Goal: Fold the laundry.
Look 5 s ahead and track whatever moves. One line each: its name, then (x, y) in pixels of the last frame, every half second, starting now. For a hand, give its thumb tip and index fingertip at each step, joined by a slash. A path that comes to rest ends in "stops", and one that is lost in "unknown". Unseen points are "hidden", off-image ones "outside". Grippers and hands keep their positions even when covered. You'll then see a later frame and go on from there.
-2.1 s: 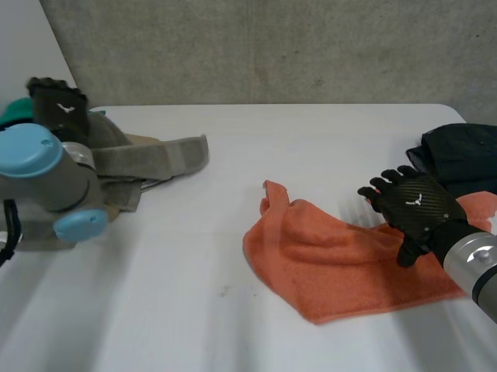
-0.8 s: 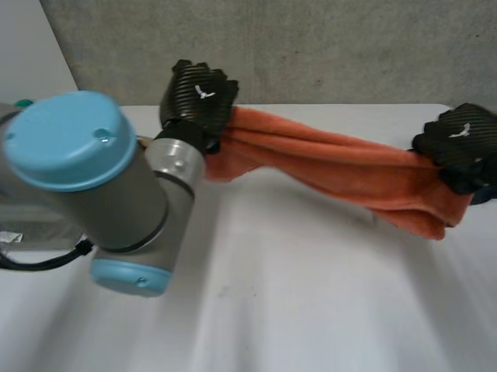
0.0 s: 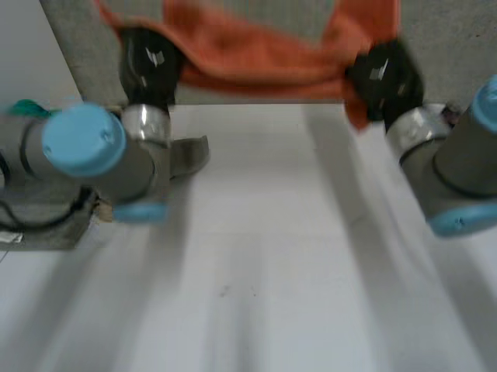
orange towel: (260, 50) (260, 236) (248, 240) (248, 238) (248, 224) (258, 212) (283, 219) (280, 58) (291, 177) (304, 186) (307, 190)
left robot hand: (171, 84)/(182, 62) (162, 250)/(175, 221) (155, 219)/(176, 167) (146, 226)/(162, 189) (147, 184)/(165, 152) (138, 167)/(160, 125) (116, 202)/(135, 167) outside (146, 177)/(154, 149) (150, 179)/(160, 151) (144, 179)/(154, 150)
right robot hand: (364, 106)/(348, 80) (372, 279)/(328, 226) (377, 254)/(332, 187) (386, 259)/(342, 192) (383, 239)/(337, 180) (408, 217)/(365, 175) (489, 209)/(464, 184) outside (403, 202)/(394, 175) (429, 234)/(383, 195) (433, 230)/(382, 186)

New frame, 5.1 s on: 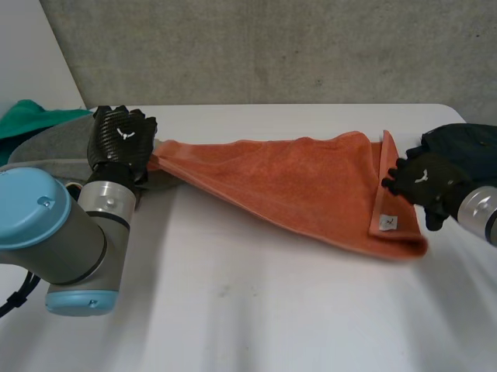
orange towel: (307, 190) (301, 193) (292, 190) (280, 185) (287, 210) (287, 153) (283, 142) (304, 245) (310, 238) (309, 232) (307, 227)
left robot hand: (142, 178)/(152, 150) (132, 175)/(141, 147) (121, 171)/(131, 142) (107, 168)/(119, 137) (114, 165)/(131, 136) (140, 127)/(150, 107) (140, 173)/(148, 151) (141, 299)/(154, 277) (161, 222)/(172, 198) (161, 221)/(172, 179) (161, 220)/(172, 161)
right robot hand: (433, 227)/(383, 183) (425, 232)/(370, 186) (409, 244)/(359, 216) (454, 185)/(427, 161) (482, 159)/(464, 138) (436, 134)/(421, 110) (429, 165)/(413, 141) (478, 270)/(456, 253) (450, 216)/(427, 189) (466, 225)/(442, 195) (483, 234)/(458, 201)

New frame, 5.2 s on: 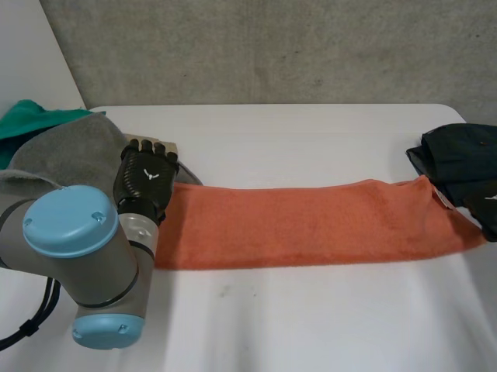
orange towel: (307, 225) (307, 225) (322, 227) (306, 229) (286, 230) (286, 230) (288, 234) (263, 241) (256, 243) (256, 243) (264, 224)
left robot hand: (161, 220)/(172, 153) (159, 222)/(172, 151) (158, 222)/(173, 149) (151, 223)/(167, 146) (161, 222)/(179, 140) (232, 227)/(255, 156) (221, 249)/(235, 207) (164, 227)/(176, 153) (175, 222)/(189, 139) (207, 222)/(223, 139) (222, 218)/(243, 134)
right robot hand: (489, 238)/(464, 203) (484, 246)/(464, 206) (494, 237)/(488, 206) (361, 253)/(348, 227) (250, 270)/(222, 238) (359, 271)/(322, 205) (378, 259)/(352, 220) (262, 286)/(220, 255) (260, 275)/(219, 231) (295, 249)/(259, 191) (311, 223)/(280, 165)

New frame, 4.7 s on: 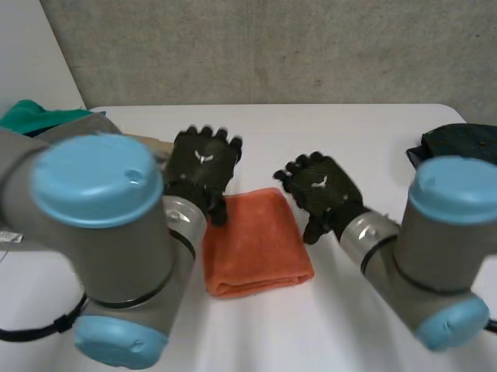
orange towel: (256, 243) (270, 211) (283, 179) (297, 147) (406, 142) (472, 138) stops
gray towel: (84, 184) (84, 184) (84, 184) (84, 184) (84, 184) (84, 184) (93, 183) (116, 181) (139, 179) (189, 214) (245, 258)
left robot hand: (219, 222)/(237, 139) (224, 216)/(247, 131) (230, 209)/(258, 122) (235, 202)/(268, 113) (261, 220)/(305, 131) (275, 229)/(327, 139) (262, 209)/(309, 128) (233, 167)/(264, 110) (204, 125)/(219, 93) (187, 193)/(202, 147) (173, 289)/(191, 220)
right robot hand: (309, 239)/(276, 175) (312, 212)/(282, 159) (315, 184)/(289, 143) (318, 157)/(296, 126) (430, 163)/(417, 132) (495, 167)/(489, 136) outside outside (402, 202)/(374, 126) (406, 235)/(365, 165) (411, 276)/(353, 214)

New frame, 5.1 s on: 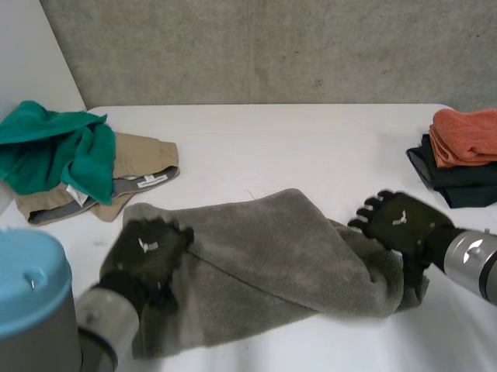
gray towel: (256, 267) (275, 256) (304, 237) (307, 232) (307, 232) (308, 232) (307, 233) (309, 214) (306, 154) (299, 74) (273, 143)
left robot hand: (170, 308)/(189, 234) (169, 316)/(186, 281) (162, 260)/(178, 213) (179, 231)/(195, 164) (176, 271)/(191, 225) (180, 258)/(194, 217) (182, 252)/(202, 202) (164, 205)/(178, 171) outside outside (151, 157)/(159, 135)
right robot hand: (412, 284)/(350, 224) (408, 262)/(372, 232) (428, 210)/(396, 172) (406, 199)/(372, 140) (419, 206)/(393, 184) (420, 202)/(396, 181) (418, 218)/(392, 195) (446, 189)/(421, 164) (470, 107)/(450, 89) (479, 4)/(466, 0) (401, 160)/(384, 134)

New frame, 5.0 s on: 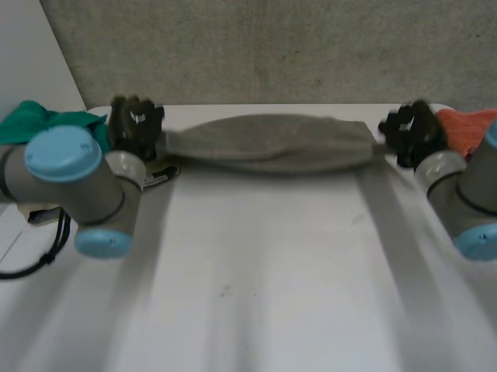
gray towel: (273, 143) (295, 240) (282, 225) (276, 222) (271, 222) (268, 222) (301, 228) (331, 237) (295, 236) (294, 236) (289, 235)
left robot hand: (151, 157)/(159, 135) (140, 310)/(158, 281) (147, 246)/(157, 219) (142, 228)/(151, 190) (134, 221)/(143, 170) (133, 222)/(144, 158) (137, 228)/(151, 153) (150, 225)/(165, 145) (195, 226)/(213, 146) (261, 234)/(281, 169) (220, 243)/(231, 209)
right robot hand: (401, 160)/(384, 134) (466, 276)/(442, 257) (403, 200)/(381, 176) (397, 205)/(371, 169) (407, 231)/(374, 181) (418, 241)/(387, 196) (427, 234)/(405, 208) outside (282, 282)/(238, 231) (372, 276)/(335, 214) (373, 270)/(349, 230)

